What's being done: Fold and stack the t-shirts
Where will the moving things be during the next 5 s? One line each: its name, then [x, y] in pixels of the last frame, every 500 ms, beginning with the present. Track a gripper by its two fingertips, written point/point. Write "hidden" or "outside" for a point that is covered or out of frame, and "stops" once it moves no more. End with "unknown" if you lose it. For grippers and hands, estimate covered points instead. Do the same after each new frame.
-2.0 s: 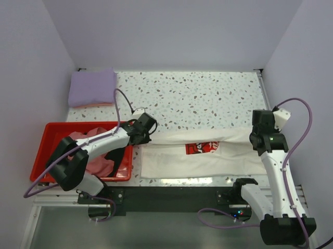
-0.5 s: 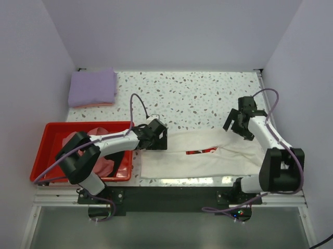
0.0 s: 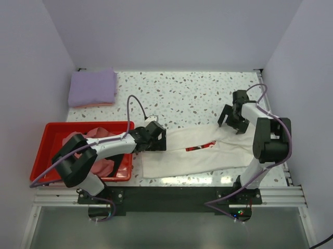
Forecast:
white t-shirt with red print: [202, 149] [196, 134] [188, 130] [186, 130] [185, 129] [185, 129] [187, 134] stops
robot's left gripper: [147, 147]/[164, 147] [148, 154]/[165, 154] [159, 164]/[176, 167] [163, 170]/[179, 175] [159, 156]/[176, 161] [165, 162]/[179, 167] [173, 173]/[186, 178] [165, 155]/[182, 159] [131, 127]/[148, 123] [131, 129]/[147, 125] [132, 130]/[148, 126]
robot's right gripper: [220, 126]/[235, 133] [202, 103]/[217, 107] [177, 90]/[191, 92] [171, 88]/[184, 88] [184, 103]/[200, 103] [186, 131]/[201, 131] [190, 132]/[207, 133] [189, 119]/[205, 117] [172, 98]/[184, 94] [177, 103]/[182, 101] [180, 101]/[183, 100]

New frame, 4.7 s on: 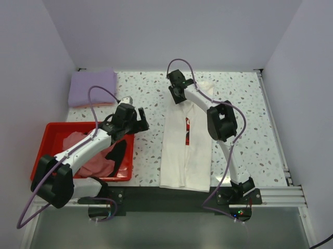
robot's left gripper: [131, 129]/[148, 125] [132, 130]/[148, 126] [131, 129]/[147, 125] [129, 127]/[145, 123] [132, 127]/[148, 124] [132, 123]/[149, 119] [129, 117]/[146, 114] stops
robot's right gripper: [179, 101]/[183, 99] [181, 100]/[182, 100] [181, 100]/[181, 100] [184, 99]/[185, 99] [194, 106]/[194, 106] [201, 110]/[201, 110] [197, 109]/[213, 113] [189, 96]/[205, 94] [195, 104]/[210, 100] [201, 106]/[217, 103] [207, 109]/[223, 109]

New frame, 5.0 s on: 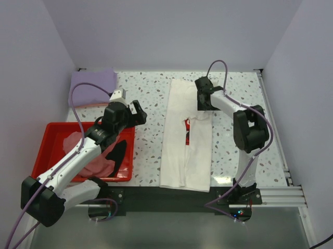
white t-shirt with red print: [188, 135] [188, 135] [188, 135] [188, 135] [188, 135] [188, 135] [188, 135] [188, 135] [189, 128] [190, 119] [190, 116]
robot's left gripper: [129, 118]/[146, 114] [129, 118]/[146, 115] [135, 121]/[152, 119] [152, 158]/[169, 161] [153, 179]/[165, 183] [162, 183]/[162, 183] [162, 183]/[162, 183] [161, 185]/[161, 185] [167, 159]/[167, 159] [168, 133]/[169, 133] [170, 122]/[170, 122]
robot's right gripper: [206, 109]/[223, 109] [213, 115]/[230, 115] [210, 107]/[228, 111] [200, 140]/[216, 142] [197, 172]/[214, 172] [197, 189]/[210, 188] [206, 190]/[207, 190] [206, 190]/[206, 190] [204, 161]/[204, 161] [206, 138]/[207, 138] [208, 129]/[208, 129]

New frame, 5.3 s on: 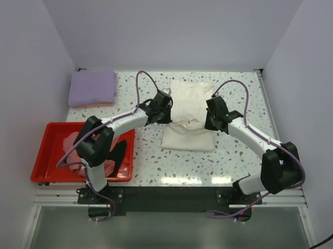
white t-shirt with red print: [190, 116] [189, 115] [189, 115] [189, 115] [189, 115] [189, 115] [189, 115] [189, 118] [186, 133] [185, 145] [182, 146]
robot's left gripper: [170, 120]/[170, 120] [168, 118]/[169, 118] [159, 115]/[175, 116] [153, 139]/[169, 140] [154, 143]/[164, 142] [160, 143]/[162, 143] [163, 142]/[163, 142] [162, 145]/[162, 145] [155, 163]/[155, 163] [148, 158]/[148, 158] [144, 145]/[144, 145]
robot's right gripper: [208, 126]/[208, 126] [207, 125]/[209, 126] [197, 116]/[213, 119] [200, 138]/[216, 141] [204, 147]/[217, 152] [207, 146]/[216, 149] [208, 147]/[211, 148] [206, 153]/[207, 153] [207, 171]/[207, 171] [208, 176]/[208, 176] [206, 170]/[206, 170]

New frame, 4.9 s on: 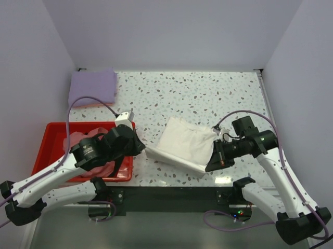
white t-shirt with red print: [183, 146] [181, 147] [180, 147] [181, 143] [182, 142] [183, 143] [185, 143] [186, 143] [187, 140] stops
robot's left gripper: [144, 145]/[144, 145] [146, 134]/[146, 134] [151, 122]/[151, 122] [159, 114]/[159, 114] [164, 112]/[164, 112] [165, 112]/[172, 112] [164, 110]/[180, 111] [171, 123]/[186, 125] [167, 130]/[182, 131] [160, 123]/[176, 123] [157, 128]/[173, 129]
robot's right gripper: [206, 170]/[206, 170] [204, 164]/[204, 164] [205, 150]/[205, 151] [210, 139]/[210, 139] [212, 137]/[212, 137] [215, 137]/[220, 140] [203, 128]/[217, 133] [199, 136]/[213, 143] [198, 124]/[212, 131] [199, 116]/[214, 121] [208, 125]/[224, 129]

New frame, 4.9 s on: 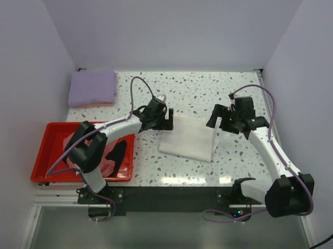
white t-shirt with red print: [188, 138] [188, 138] [190, 139] [185, 136] [164, 120] [144, 98] [129, 93] [116, 85] [113, 78] [107, 78] [107, 82]
robot's left gripper: [156, 126]/[172, 127] [162, 131]/[176, 133] [174, 130]/[174, 130] [168, 125]/[168, 125] [146, 104]/[146, 104] [128, 81]/[128, 82] [111, 75]/[112, 75] [106, 64]/[107, 64] [101, 55]/[102, 55] [92, 54]/[92, 55] [95, 60]/[95, 60]
robot's right gripper: [207, 124]/[223, 128] [209, 127]/[225, 130] [209, 129]/[226, 132] [210, 131]/[227, 133] [211, 131]/[228, 133] [212, 131]/[230, 134] stops

